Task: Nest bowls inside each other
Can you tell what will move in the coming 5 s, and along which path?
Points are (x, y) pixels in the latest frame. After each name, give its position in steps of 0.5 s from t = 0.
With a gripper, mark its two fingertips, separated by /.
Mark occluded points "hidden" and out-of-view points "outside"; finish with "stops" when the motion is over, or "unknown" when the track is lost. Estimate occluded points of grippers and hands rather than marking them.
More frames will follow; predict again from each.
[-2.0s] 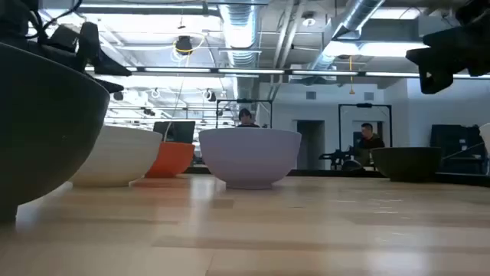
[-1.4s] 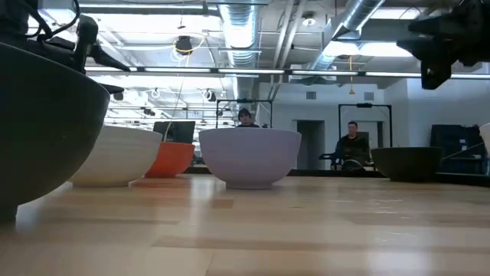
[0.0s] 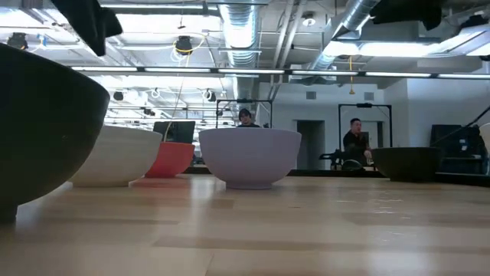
black bowl: (40, 129) (40, 129) (40, 129) (40, 129) (40, 129) (40, 129) (38, 100) (61, 113) (61, 120) (60, 128) (109, 116)
robot's left gripper: (98, 57)/(90, 47) outside outside outside (29, 99)/(38, 93) outside outside outside (5, 129)/(4, 126) (37, 135)/(36, 134) (77, 96)/(77, 96)
robot's right gripper: (370, 15)/(373, 23) (367, 10)/(370, 20) stops

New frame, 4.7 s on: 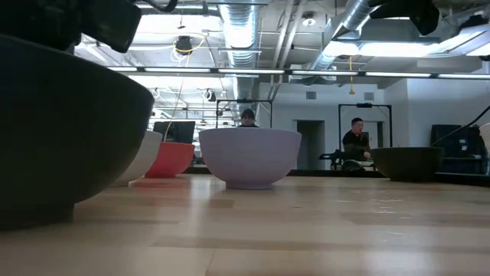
black bowl: (60, 130) (142, 107) (224, 84) (247, 97) (254, 119) (255, 123) (256, 144) stops
robot's left gripper: (33, 134)/(33, 134) (142, 48)/(142, 48) (216, 81)/(216, 81) (231, 120)/(231, 120) (242, 120)/(242, 120) (240, 124)/(241, 124) (239, 118)/(242, 115) (170, 83)/(171, 83) (112, 110)/(111, 108) (95, 129)/(93, 127) (97, 142)/(95, 142)
robot's right gripper: (369, 7)/(370, 19) (369, 9)/(371, 21) (371, 16)/(374, 28) (372, 22)/(376, 33) (375, 27)/(379, 37) (375, 27)/(379, 38) (375, 28)/(379, 38) (377, 32)/(381, 41) stops

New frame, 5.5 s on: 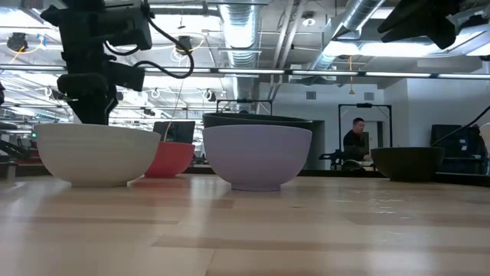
beige bowl: (97, 154) (93, 155) (85, 151) (89, 138) (172, 69) (244, 94) (258, 105) (256, 119) (254, 128) stops
robot's left gripper: (104, 145)/(102, 146) (104, 145)/(104, 145) (105, 144)/(106, 144) (104, 127)/(104, 127) (175, 71)/(175, 71) (246, 90)/(246, 90) (259, 106)/(259, 106) (253, 119)/(253, 119) (256, 111)/(257, 106) (234, 88)/(232, 87) (186, 98)/(187, 96)
robot's right gripper: (378, 33)/(382, 43) (383, 41)/(388, 50) (382, 40)/(387, 50) (382, 40)/(387, 49) (384, 43)/(389, 52) (383, 41)/(389, 51) (383, 40)/(388, 50) (383, 40)/(388, 50) (384, 42)/(389, 52) (386, 44)/(391, 54) (389, 47)/(394, 57)

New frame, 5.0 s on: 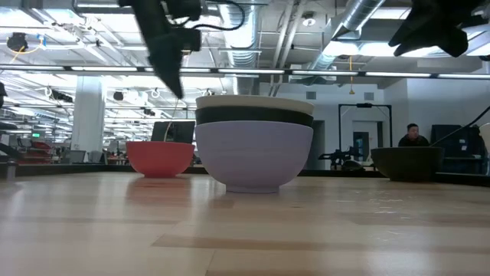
red bowl: (160, 159) (160, 159) (160, 159) (160, 159) (161, 159) (160, 158) (165, 139) (177, 98) (233, 61) (251, 64) (257, 75)
robot's left gripper: (182, 99)/(182, 98) (148, 129)/(146, 132) (158, 136)/(154, 140) (154, 140)/(150, 141) (160, 154)/(157, 158) (163, 152)/(163, 153) (164, 137)/(164, 137) (178, 96)/(178, 96) (233, 34)/(233, 34) (260, 50)/(260, 50) (272, 62)/(272, 62)
robot's right gripper: (389, 47)/(394, 57) (386, 45)/(392, 55) (386, 45)/(392, 55) (388, 48)/(394, 57) (388, 48)/(394, 57) (389, 49)/(395, 58) (390, 50)/(396, 59) (391, 50)/(396, 59) (401, 63)/(408, 71) stops

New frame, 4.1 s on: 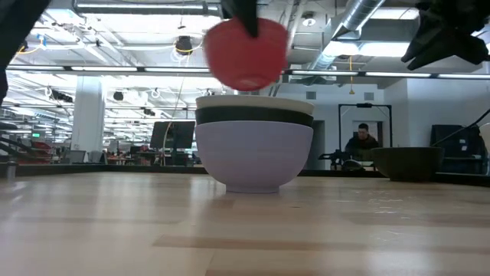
black bowl: (254, 142) (258, 141) (261, 139) (265, 138) stops
beige bowl: (255, 128) (258, 126) (262, 124) (265, 122) stops
red bowl: (246, 54) (252, 66) (259, 77) (265, 89) (267, 98) stops
lavender bowl: (253, 156) (257, 156) (261, 156) (265, 156) stops
black bowl: (407, 164) (407, 164) (407, 164) (407, 164) (407, 164) (407, 164) (407, 164) (407, 164) (407, 164) (407, 164) (401, 152)
robot's left gripper: (252, 35)/(252, 35) (269, 43)/(269, 43) (277, 63)/(277, 63) (274, 72)/(274, 72) (282, 83)/(285, 79) outside outside outside outside (236, 3)/outside (236, 5)/outside
robot's right gripper: (402, 63)/(409, 71) (404, 65)/(411, 73) (405, 65)/(412, 73) (405, 65)/(412, 73) (406, 66)/(413, 73) (413, 86)/(421, 89) (399, 120)/(408, 122) (384, 133)/(395, 133) (378, 142)/(391, 141) (378, 157)/(389, 155) (384, 158)/(385, 158)

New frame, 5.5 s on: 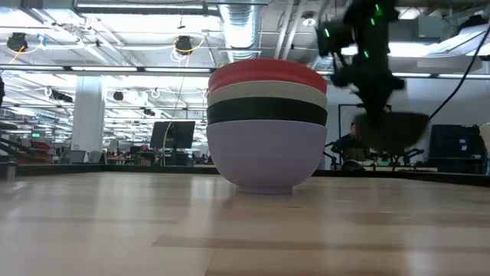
black bowl: (266, 137) (266, 137) (266, 137) (272, 137) (272, 137) (283, 140) (282, 140) (286, 140) stops
beige bowl: (266, 121) (266, 121) (266, 121) (273, 122) (273, 122) (283, 125) (282, 125) (286, 125) stops
red bowl: (267, 101) (267, 101) (267, 101) (273, 103) (273, 103) (283, 107) (283, 107) (287, 107) stops
lavender bowl: (266, 156) (266, 156) (266, 156) (271, 156) (271, 156) (282, 156) (281, 156) (286, 156) stops
black bowl: (391, 132) (333, 86) (302, 61) (286, 43) (282, 55) (284, 80) (283, 78) (287, 81) stops
robot's left gripper: outside (152, 30)/(153, 24) (124, 52)/(123, 50) (121, 67)/(120, 64) (130, 57)/(129, 53) stops
robot's right gripper: (372, 125)/(372, 125) (318, 74)/(318, 74) (282, 46)/(282, 46) (276, 24)/(276, 25) (274, 36)/(274, 37) (284, 51)/(285, 57) (261, 38)/(264, 45) (278, 37)/(281, 45) (293, 33)/(297, 49) (292, 46)/(295, 53) (296, 49)/(299, 58)

